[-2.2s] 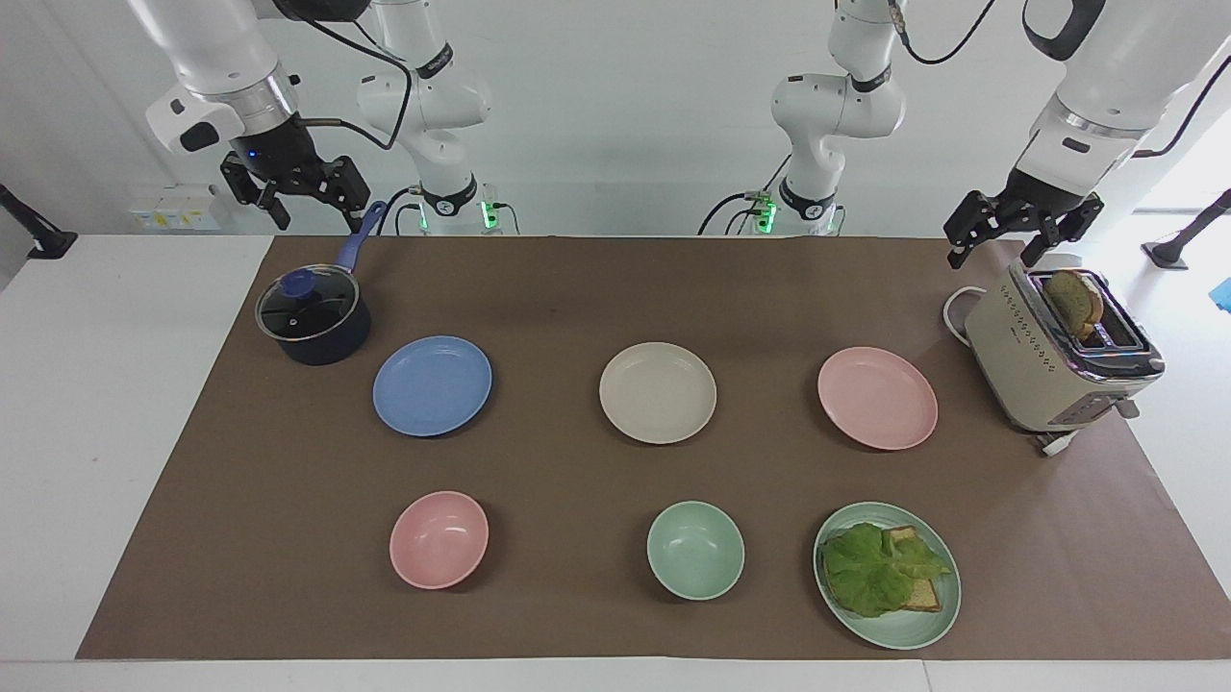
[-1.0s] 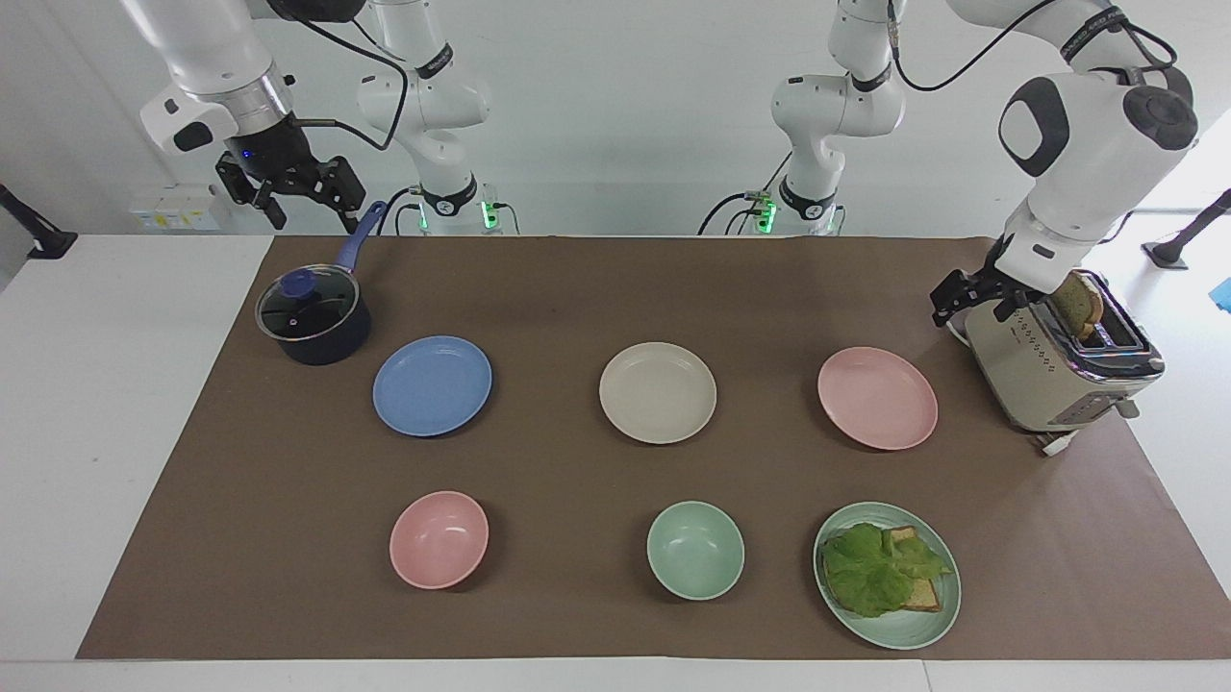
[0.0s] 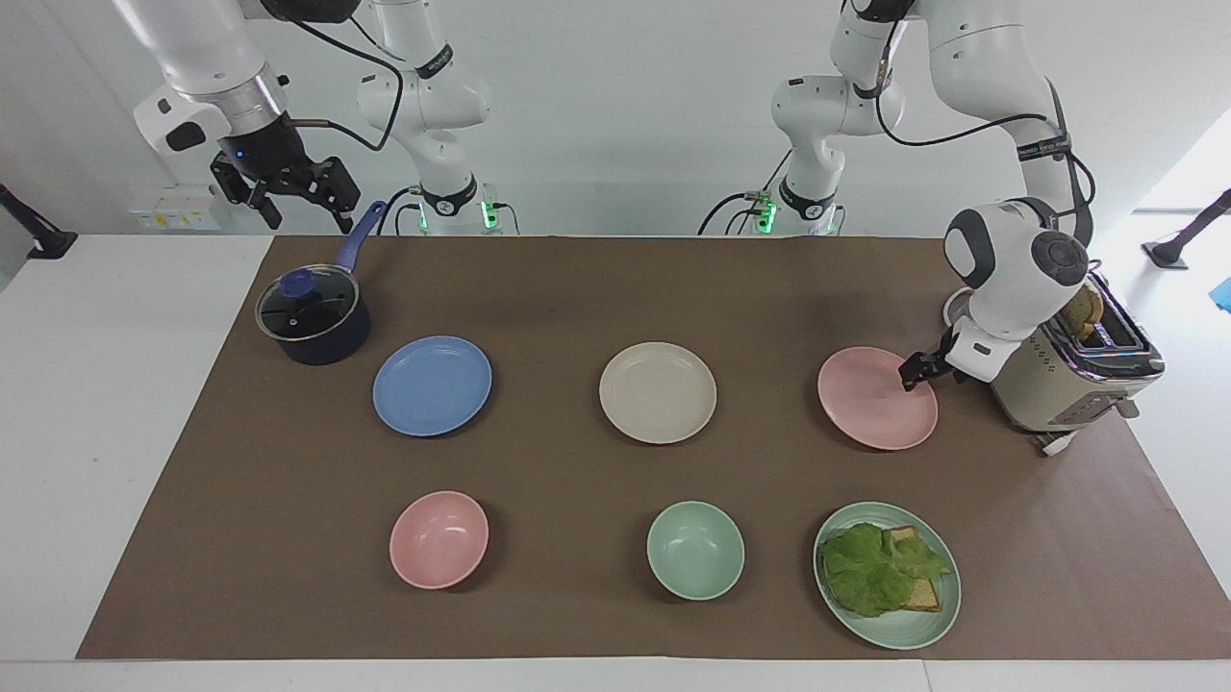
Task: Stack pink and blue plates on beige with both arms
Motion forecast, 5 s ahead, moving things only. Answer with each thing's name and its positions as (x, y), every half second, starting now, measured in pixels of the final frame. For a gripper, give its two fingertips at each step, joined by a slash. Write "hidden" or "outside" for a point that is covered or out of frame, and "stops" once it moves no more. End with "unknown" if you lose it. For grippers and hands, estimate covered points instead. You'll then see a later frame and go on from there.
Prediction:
pink plate: (877, 398) (877, 398) (876, 390) (855, 378) (772, 375) (688, 377) (663, 380) (662, 384) stops
robot's left gripper: (910, 387)/(958, 379) (908, 387)/(935, 382) (923, 379)/(930, 378) (915, 359)/(917, 359) (825, 363)/(827, 363) (728, 361)/(730, 361) (714, 366)/(716, 366) (713, 367)/(718, 367) (699, 367)/(738, 364) (770, 368)/(819, 365) (913, 352)/(967, 349)
robot's right gripper: (279, 223)/(345, 228) (276, 224)/(342, 229) (280, 225)/(346, 229) (279, 225)/(345, 229) (279, 225)/(345, 229) (279, 225)/(345, 229) (279, 225)/(345, 229) (279, 225)/(345, 229) (279, 225)/(345, 229) (281, 224)/(347, 228) (275, 252)/(342, 255)

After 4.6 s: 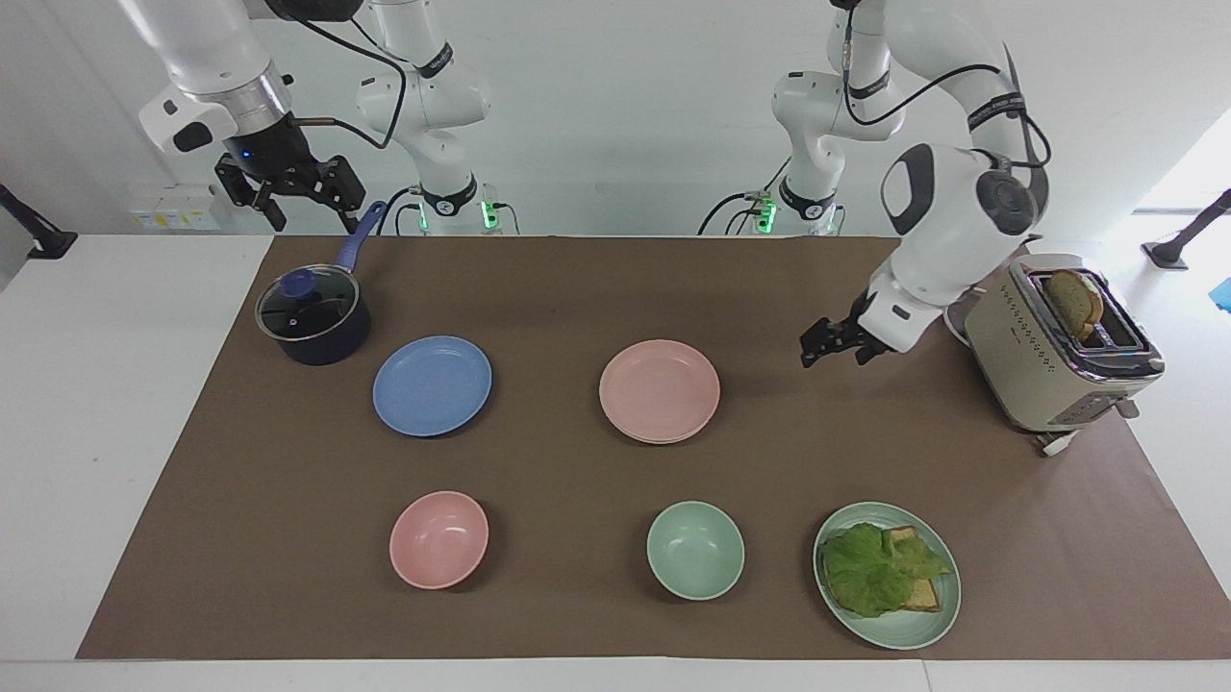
blue plate: (433, 384) (433, 384) (433, 384) (433, 384) (433, 384) (433, 384) (436, 384) (426, 372) (436, 352) (545, 352) (637, 366)
robot's left gripper: (808, 364)/(858, 361) (934, 346)/(989, 342) (963, 298)/(1025, 295) stops
robot's right gripper: (283, 226)/(350, 228) (265, 266)/(331, 270) (277, 331)/(336, 334) (318, 385)/(373, 381) (339, 389)/(390, 382) (362, 395)/(390, 390) (380, 392)/(383, 391) (363, 380)/(365, 380) (368, 349)/(371, 348) (482, 343)/(485, 343) (576, 357)/(579, 357)

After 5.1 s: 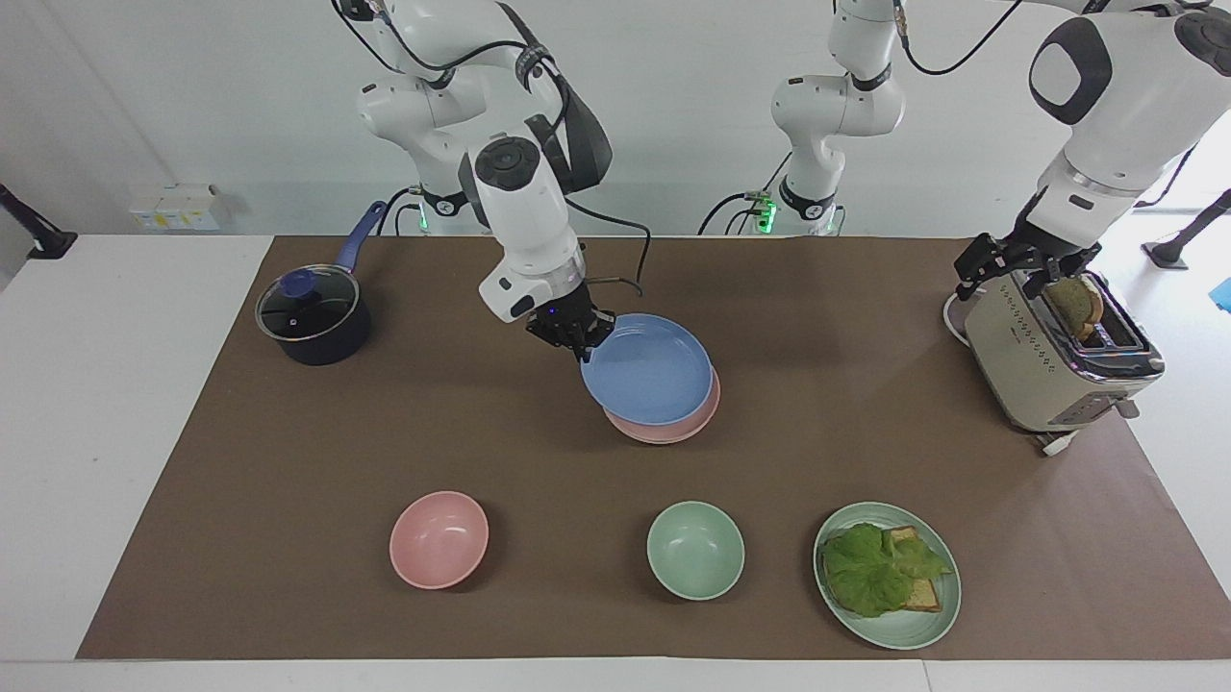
robot's right gripper: (580, 358)/(583, 358) (589, 361)/(592, 361) (599, 367)/(601, 367) (588, 372)/(603, 372) (559, 383)/(612, 381) (463, 388)/(520, 390) (384, 349)/(446, 354) (324, 275)/(390, 280) (307, 235)/(374, 240) (255, 210)/(318, 220) (267, 235)/(332, 241)

